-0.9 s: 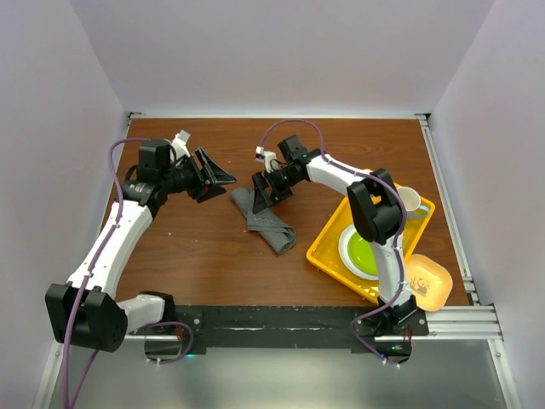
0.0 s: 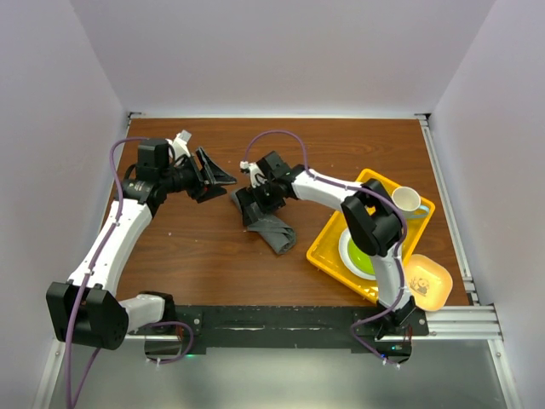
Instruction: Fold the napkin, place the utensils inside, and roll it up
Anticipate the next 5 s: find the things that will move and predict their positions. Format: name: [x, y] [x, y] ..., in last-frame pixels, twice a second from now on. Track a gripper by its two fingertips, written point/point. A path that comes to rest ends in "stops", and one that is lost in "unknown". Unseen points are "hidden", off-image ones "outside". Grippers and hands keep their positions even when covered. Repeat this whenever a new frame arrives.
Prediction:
robot's left gripper: [226, 190]/[235, 180] [227, 190]/[236, 181] [227, 189]/[236, 180] [227, 187]/[235, 178] [226, 187]/[235, 178] [223, 185]/[231, 176] [221, 185]/[230, 175] [221, 188]/[230, 178] [222, 188]/[230, 178] [222, 188]/[230, 178] [216, 170]/[226, 161]
robot's right gripper: [245, 225]/[264, 215] [250, 229]/[271, 215] [254, 225]/[269, 217] [257, 223]/[270, 215] [250, 233]/[272, 220] [249, 221]/[274, 209] [261, 222]/[285, 214] [256, 230]/[279, 222] [251, 233]/[274, 225] [250, 219]/[274, 208] [248, 194]/[274, 180]

